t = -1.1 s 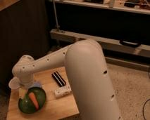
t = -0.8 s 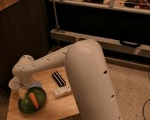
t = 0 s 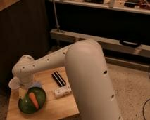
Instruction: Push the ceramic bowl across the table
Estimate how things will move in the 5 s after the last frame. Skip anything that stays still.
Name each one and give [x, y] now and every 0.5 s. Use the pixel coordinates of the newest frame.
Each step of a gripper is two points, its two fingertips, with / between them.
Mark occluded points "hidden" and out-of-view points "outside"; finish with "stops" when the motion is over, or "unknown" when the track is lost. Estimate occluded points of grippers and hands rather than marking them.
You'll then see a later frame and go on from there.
green ceramic bowl: [32, 100] [32, 100] [32, 100] [32, 100] [32, 100] [34, 100] [37, 99] [41, 97] [46, 96] [51, 96] [57, 97]
orange carrot: [34, 100] [34, 100] [34, 100] [34, 100] [34, 100] [35, 100] [39, 98] [42, 97] [47, 96] [52, 95] [58, 97]
white plastic bottle: [66, 91] [66, 91] [66, 91] [66, 91] [66, 91] [66, 90] [67, 90] [68, 90] [71, 89] [75, 88] [79, 87]
robot's right gripper: [21, 97]/[32, 82] [21, 97]/[32, 82] [22, 95]/[31, 82] [25, 90]/[29, 85] [28, 93]/[29, 92] [35, 98]/[36, 97] [39, 97]/[40, 96] [45, 96]/[46, 95] [54, 96]/[55, 95] [59, 97]/[60, 97] [65, 97]/[66, 97]

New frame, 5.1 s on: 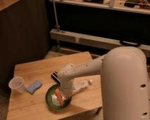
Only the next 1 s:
green ceramic bowl: [59, 97] [63, 98] [66, 99]
orange carrot: [59, 97] [63, 97] [66, 98]
white plastic bottle: [80, 87] [83, 86] [85, 86]
robot's right gripper: [67, 97]/[67, 97] [71, 100]/[71, 99] [73, 99]/[74, 99]

